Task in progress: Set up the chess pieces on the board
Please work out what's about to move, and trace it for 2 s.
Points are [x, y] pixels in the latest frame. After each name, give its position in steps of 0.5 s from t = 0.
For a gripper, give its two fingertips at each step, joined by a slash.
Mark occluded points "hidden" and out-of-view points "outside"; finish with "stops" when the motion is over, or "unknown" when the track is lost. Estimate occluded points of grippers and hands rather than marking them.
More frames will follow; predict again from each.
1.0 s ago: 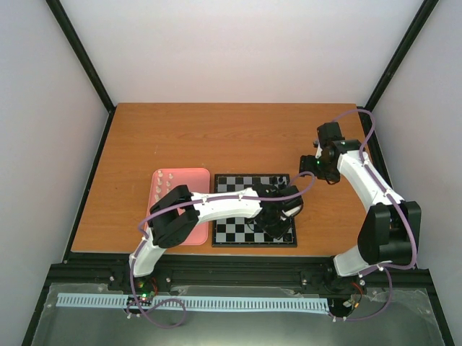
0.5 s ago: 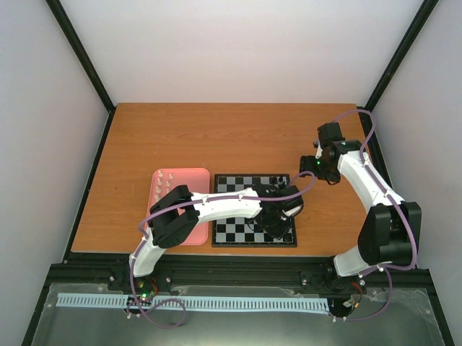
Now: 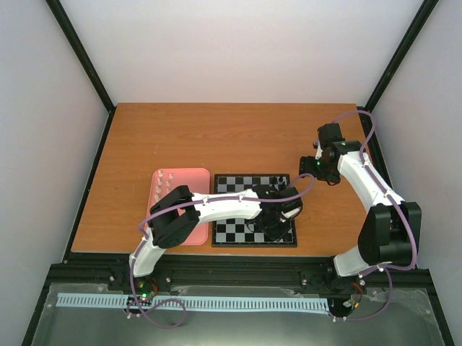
robot's left gripper: [276, 236]/[279, 239] [274, 236]/[279, 240] [276, 237]/[281, 241] [274, 234]/[283, 242] [269, 218]/[289, 238]

